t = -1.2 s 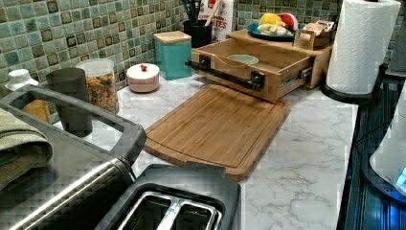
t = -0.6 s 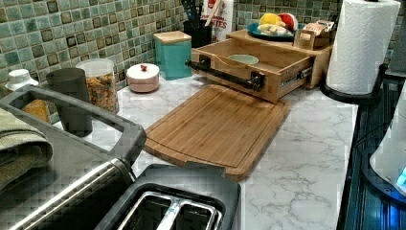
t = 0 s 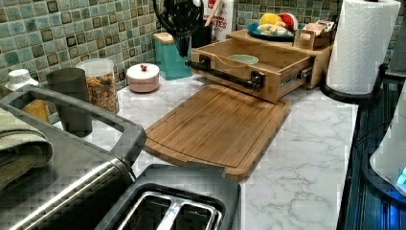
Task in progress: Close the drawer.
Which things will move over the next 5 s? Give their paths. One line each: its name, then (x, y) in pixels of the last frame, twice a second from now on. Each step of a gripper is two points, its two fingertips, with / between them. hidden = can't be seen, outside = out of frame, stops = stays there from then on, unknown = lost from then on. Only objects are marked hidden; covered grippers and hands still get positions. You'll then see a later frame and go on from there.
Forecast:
wooden drawer with black handle: (251, 69) (251, 69) (251, 69) (252, 68) (256, 67) (260, 65) (266, 62) (275, 59) (279, 57) stops
black robot gripper: (181, 57)/(185, 56) (178, 68)/(181, 68) (184, 77)/(187, 77) (192, 83)/(196, 82) (202, 78)/(206, 77) (213, 72)/(217, 72) (225, 67)/(228, 67) (236, 63)/(240, 63) (244, 60)/(247, 60) stops

